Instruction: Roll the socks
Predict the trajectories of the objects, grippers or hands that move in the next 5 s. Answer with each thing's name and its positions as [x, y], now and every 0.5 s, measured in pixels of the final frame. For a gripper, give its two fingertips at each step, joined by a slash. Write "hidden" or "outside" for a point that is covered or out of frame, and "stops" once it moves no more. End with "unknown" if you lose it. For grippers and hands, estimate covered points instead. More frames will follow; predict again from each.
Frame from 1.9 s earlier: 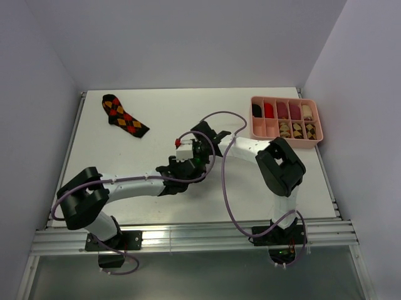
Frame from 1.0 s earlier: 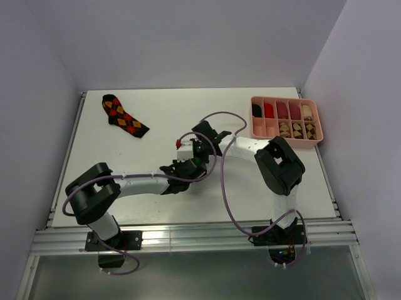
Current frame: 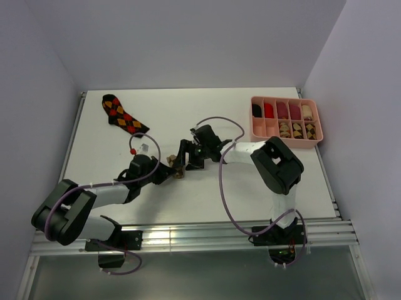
brown argyle sock: [176, 167] [174, 167] [176, 166] [195, 147] [239, 121] [270, 117] [273, 122] [270, 123] [271, 127] [272, 131] [271, 131]
robot's left gripper: [175, 172]/[175, 171] [173, 173]/[173, 173] [172, 177]/[177, 170] [157, 169]/[169, 158] [116, 142]/[135, 131] [100, 151]/[121, 141] stops
robot's right gripper: [173, 166]/[186, 169] [169, 168]/[178, 169] [171, 168]/[176, 168] [188, 156]/[194, 155] [243, 106]/[250, 107] [274, 115]/[282, 117] [267, 122]/[274, 123] [273, 122]/[279, 124] [272, 126]/[278, 127] [268, 131]/[275, 132] [268, 133]/[274, 133]

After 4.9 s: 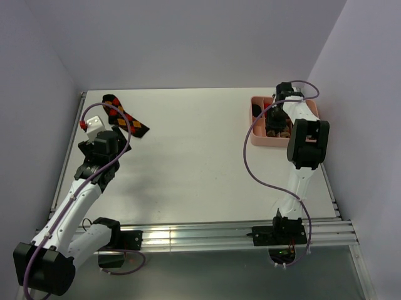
black, red and orange argyle sock: [123, 118] [123, 118] [123, 118] [123, 118] [123, 118] [123, 118] [134, 125] [171, 144] stops
robot's left gripper: [99, 151]/[120, 141] [99, 152]/[121, 141] [99, 152]/[121, 141] [103, 151]/[124, 142] [120, 134]/[140, 127] [131, 121]/[148, 116] [147, 137]/[162, 131] [176, 150]/[192, 149] [180, 156]/[192, 164] [183, 161]/[192, 169] [186, 163]/[189, 167]
robot's right gripper: [268, 133]/[274, 134] [267, 128]/[277, 130] [272, 118]/[274, 119] [268, 123]/[270, 123] [267, 91]/[280, 97] [253, 119]/[265, 122] [252, 124]/[264, 127] [248, 130]/[259, 132] [246, 137]/[256, 139] stops

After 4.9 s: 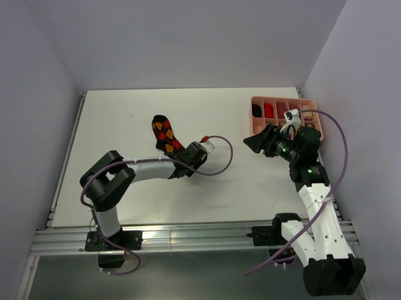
black, red and orange argyle sock: [172, 144] [177, 146] [180, 148] [179, 148] [177, 148] [175, 150] stops
robot's left gripper: [184, 162]/[190, 168] [195, 165]/[195, 165] [200, 164]/[200, 164] [201, 161]/[201, 161] [200, 164]/[200, 164] [200, 164]/[200, 164] [189, 159]/[196, 156] [203, 166]/[211, 170] [200, 168]/[204, 171] [200, 168]/[200, 168] [197, 168]/[197, 168]
robot's right gripper: [245, 139]/[255, 141] [242, 143]/[252, 145] [222, 154]/[231, 158] [210, 164]/[215, 167] [202, 157]/[207, 160] [202, 158]/[202, 158] [204, 158]/[204, 158] [205, 161]/[205, 161] [205, 162]/[205, 162] [203, 159]/[204, 160] [201, 148]/[210, 153]

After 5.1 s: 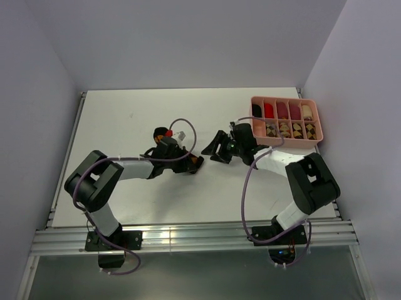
black, red and orange argyle sock: [176, 152] [176, 154] [176, 154] [176, 153] [175, 154] [175, 154] [174, 155] [173, 157] stops
robot's left gripper: [196, 169]/[196, 169] [195, 171]/[195, 171] [195, 171]/[195, 171] [189, 167]/[195, 166] [195, 165]/[202, 169] [197, 170]/[197, 170] [189, 169]/[189, 169] [188, 173]/[188, 173] [189, 173]/[189, 173] [185, 173]/[189, 171] [190, 162]/[200, 165]
robot's right gripper: [202, 152]/[210, 157] [197, 161]/[205, 166] [202, 163]/[202, 163] [203, 162]/[203, 162] [203, 162]/[203, 162] [202, 162]/[202, 162] [195, 153]/[203, 157] [192, 155]/[200, 160] [190, 163]/[197, 167] [194, 165]/[194, 165] [195, 164]/[195, 164]

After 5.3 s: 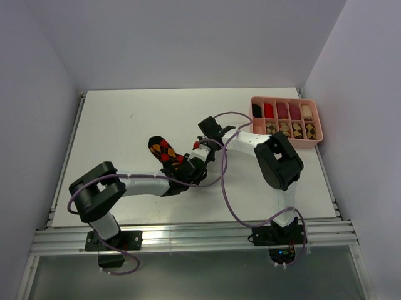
robot's left gripper: [190, 168]/[199, 172] [191, 169]/[193, 170] [190, 171]/[190, 171] [183, 169]/[183, 169] [183, 169]/[183, 169] [183, 169]/[184, 169] [174, 164]/[181, 162] [185, 169]/[194, 172] [188, 171]/[188, 171] [181, 172]/[181, 172] [181, 172]/[181, 171]
robot's right gripper: [195, 164]/[195, 164] [195, 164]/[195, 164] [188, 157]/[198, 160] [188, 152]/[198, 158] [183, 161]/[194, 167] [188, 164]/[188, 164] [191, 162]/[191, 162] [193, 164]/[193, 164] [192, 164]/[192, 164] [184, 155]/[195, 160] [181, 161]/[192, 166]

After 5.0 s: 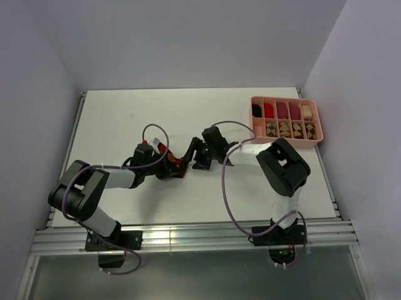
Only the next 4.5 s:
black, red and orange argyle sock: [167, 161] [168, 161] [169, 162] [170, 161] [171, 161] [177, 165] [182, 166] [185, 164] stops
robot's left gripper: [181, 172]/[181, 171] [182, 172]/[182, 172] [174, 166]/[183, 164] [185, 167]/[195, 171] [186, 170]/[190, 172] [186, 170]/[186, 170] [185, 168]/[185, 168] [189, 167]/[189, 167] [187, 167]/[190, 165] [182, 159]/[191, 161]
robot's right gripper: [181, 161]/[192, 167] [185, 164]/[185, 164] [188, 164]/[188, 164] [189, 164]/[190, 165] [188, 164]/[189, 164] [183, 157]/[192, 161] [189, 152]/[199, 158] [190, 159]/[200, 166] [192, 162]/[192, 162] [194, 158]/[194, 158]

